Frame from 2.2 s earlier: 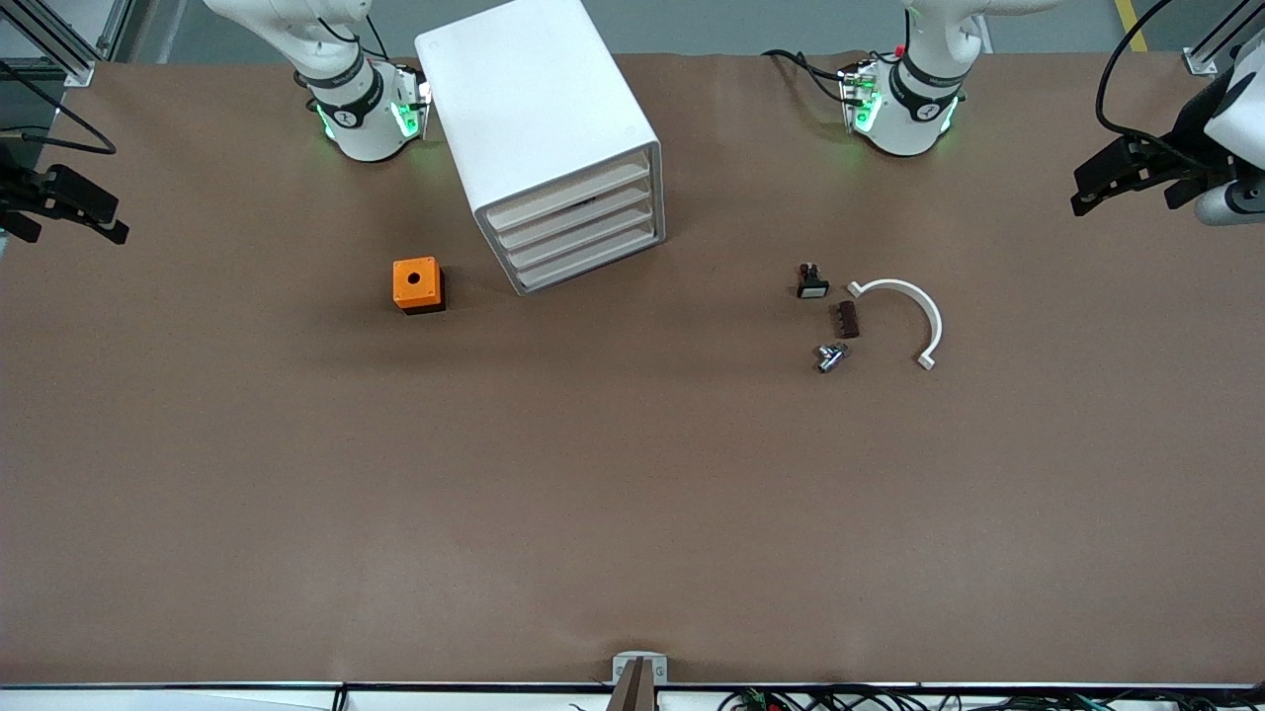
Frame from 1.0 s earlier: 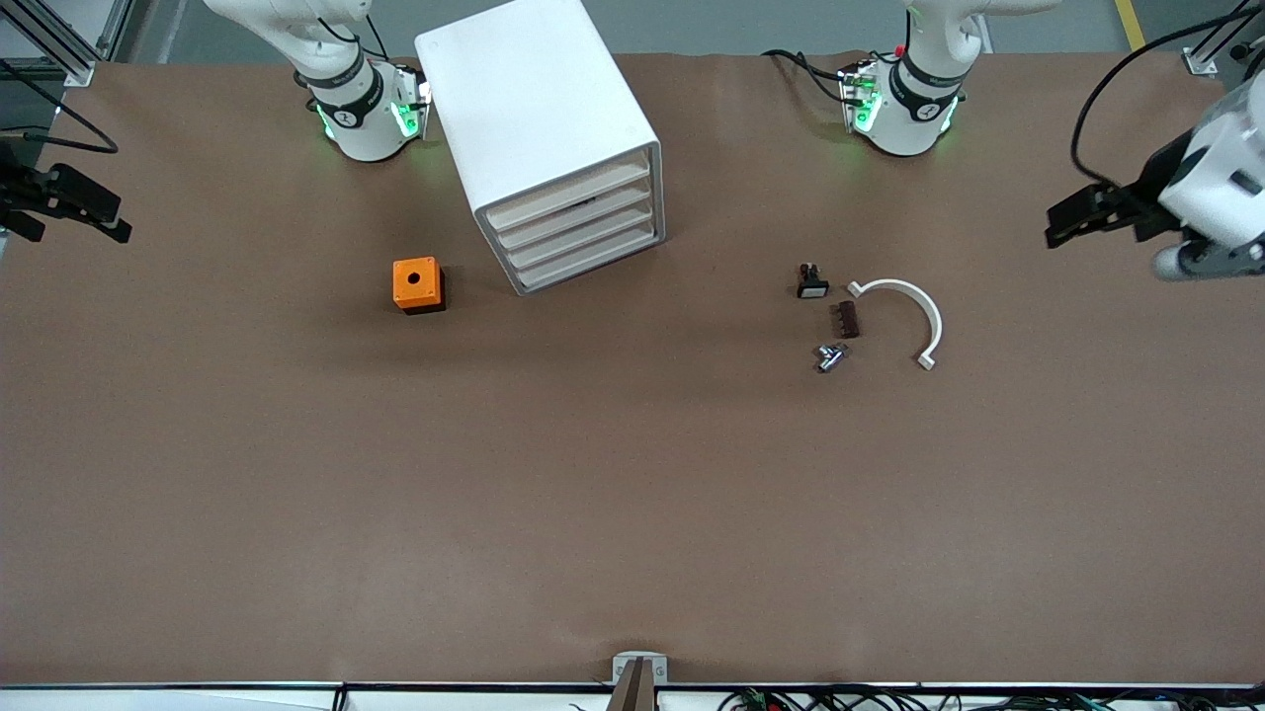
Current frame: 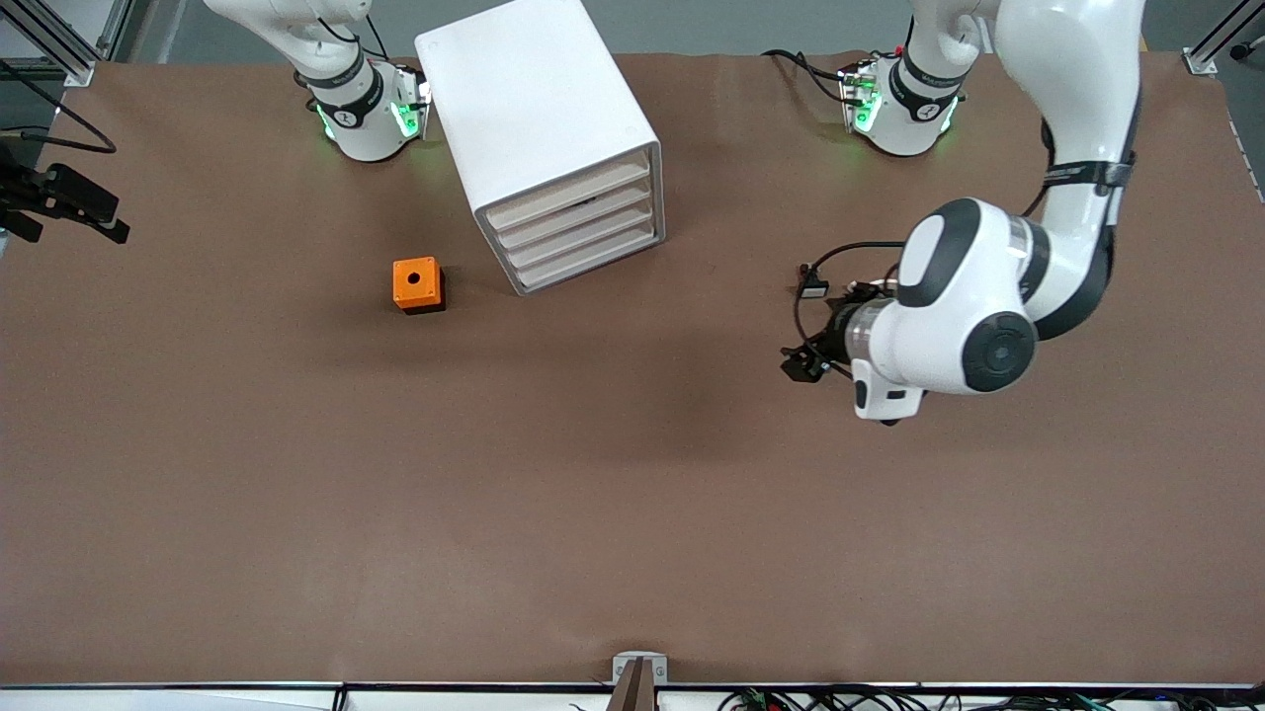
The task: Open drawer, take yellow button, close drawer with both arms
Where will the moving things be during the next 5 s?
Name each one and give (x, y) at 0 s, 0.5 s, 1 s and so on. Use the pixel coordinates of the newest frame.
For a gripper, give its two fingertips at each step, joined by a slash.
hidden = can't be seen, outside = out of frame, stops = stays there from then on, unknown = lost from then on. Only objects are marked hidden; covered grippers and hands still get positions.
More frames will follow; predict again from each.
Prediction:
white top drawer: (542, 128) (542, 128) (542, 128) (542, 128) (542, 128) (542, 128) (542, 128) (552, 152) (576, 203) (583, 219) (583, 219)
robot's left gripper: (787, 348)/(828, 302) (711, 320)/(726, 262) (666, 290)/(667, 234) (641, 273)/(628, 225) (619, 247)/(603, 205) (599, 204)/(588, 171) (590, 183)/(585, 170) (596, 191)/(594, 187) (637, 259)/(635, 255) (645, 283)/(635, 261) (714, 333)/(696, 287)
robot's right gripper: (42, 235)/(123, 236) (39, 237)/(120, 238) (45, 256)/(127, 258) (81, 312)/(156, 315) (73, 322)/(148, 328) (108, 310)/(175, 325) (118, 308)/(184, 327) (134, 306)/(198, 328) (195, 301)/(257, 329) (411, 261)/(464, 299) (544, 233)/(585, 277)

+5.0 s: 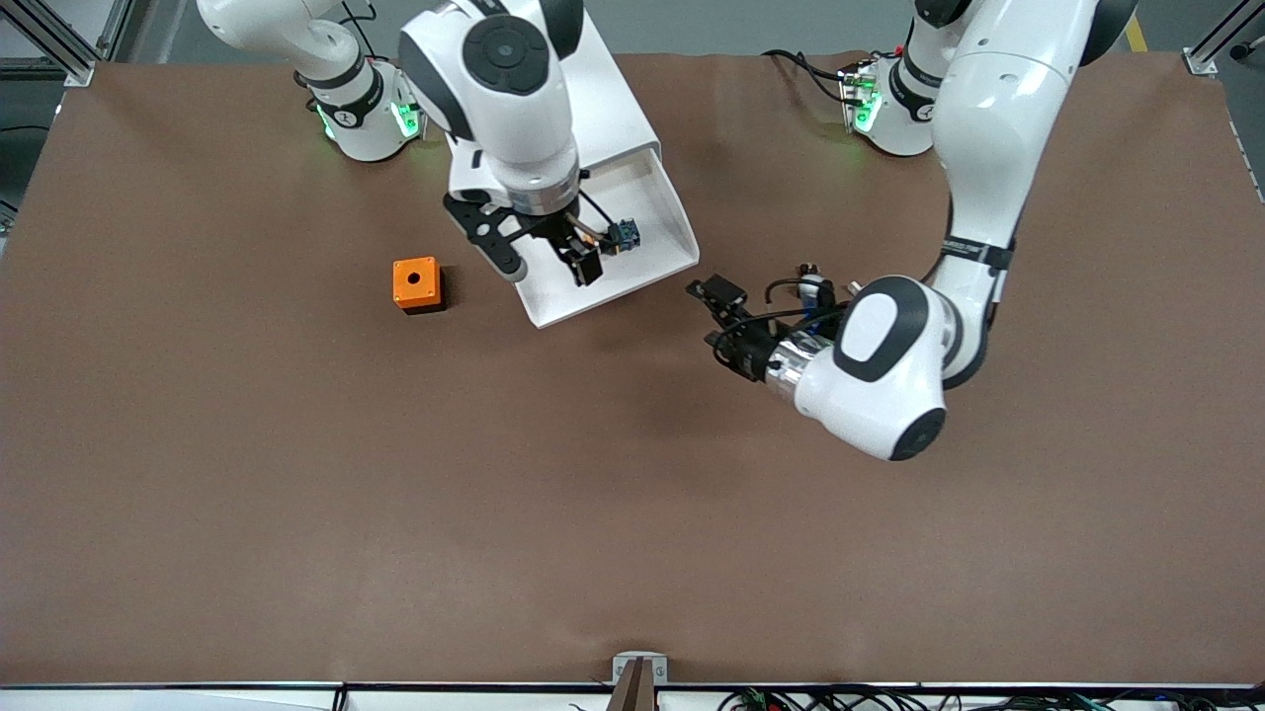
white top drawer: (583, 219) (583, 219) (583, 219) (583, 219) (583, 219) (583, 219) (573, 197) (547, 142) (542, 128) stops
yellow push button with dark body: (613, 239) (613, 239) (613, 239) (613, 239) (612, 239) (536, 260) (334, 333) (162, 425) (157, 437) (189, 445) (206, 446)
robot's left gripper: (709, 330)/(691, 285) (793, 356)/(785, 293) (818, 360)/(829, 292) (812, 373)/(851, 318) (709, 364)/(755, 323) (644, 341)/(692, 307) (608, 299)/(655, 267) (574, 245)/(618, 213) (567, 227)/(610, 194) (625, 305)/(668, 267) (770, 395)/(816, 350)
robot's right gripper: (540, 234)/(581, 278) (595, 225)/(627, 272) (600, 228)/(629, 276) (609, 220)/(639, 266) (620, 236)/(633, 257) (558, 232)/(579, 251) (301, 315)/(332, 323) (164, 405)/(193, 408) (154, 424)/(180, 424) (184, 435)/(208, 433) (164, 440)/(217, 436)

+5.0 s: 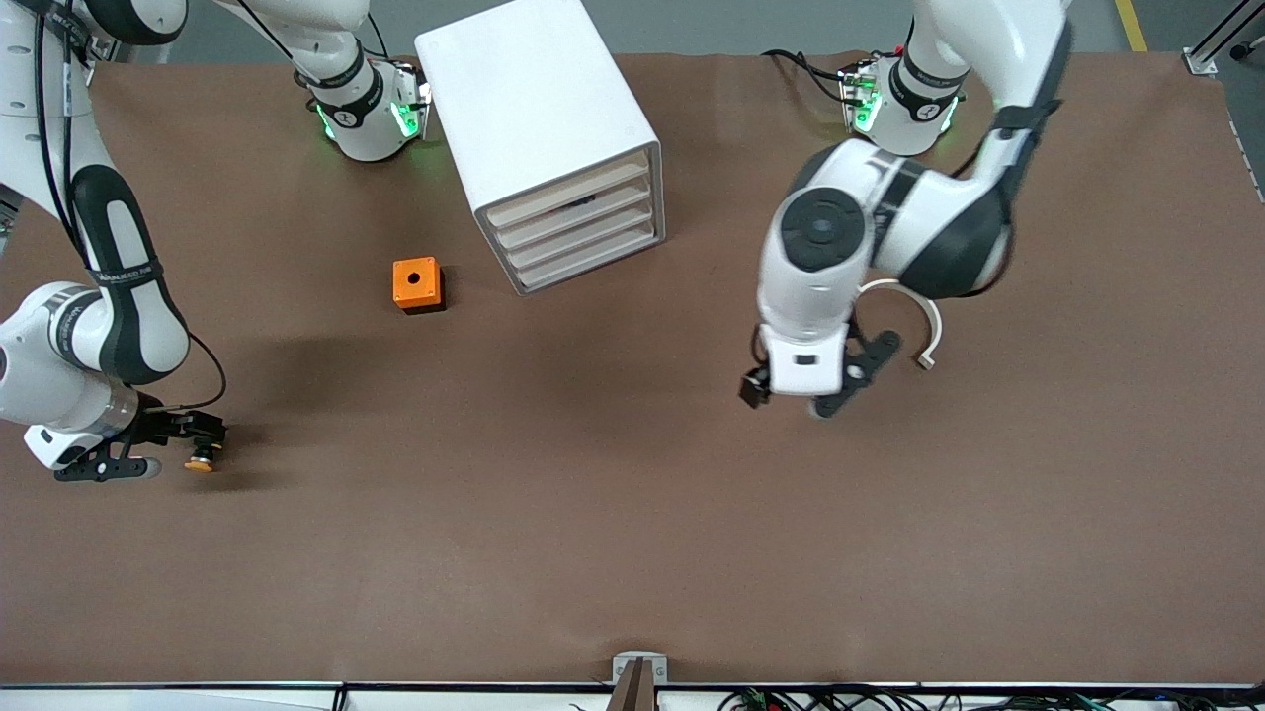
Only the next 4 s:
robot's left gripper: (762, 393)/(807, 349) (888, 383)/(945, 340) (1018, 319)/(1091, 289) (1072, 213)/(1158, 200) (1077, 194)/(1165, 186) (1066, 202)/(1153, 195) stops
robot's right gripper: (165, 439)/(217, 436) (159, 433)/(215, 429) (115, 381)/(182, 380) (97, 338)/(170, 340) (94, 340)/(167, 342) (56, 321)/(136, 324) (35, 263)/(117, 266) (56, 246)/(134, 250) (59, 238)/(137, 241)

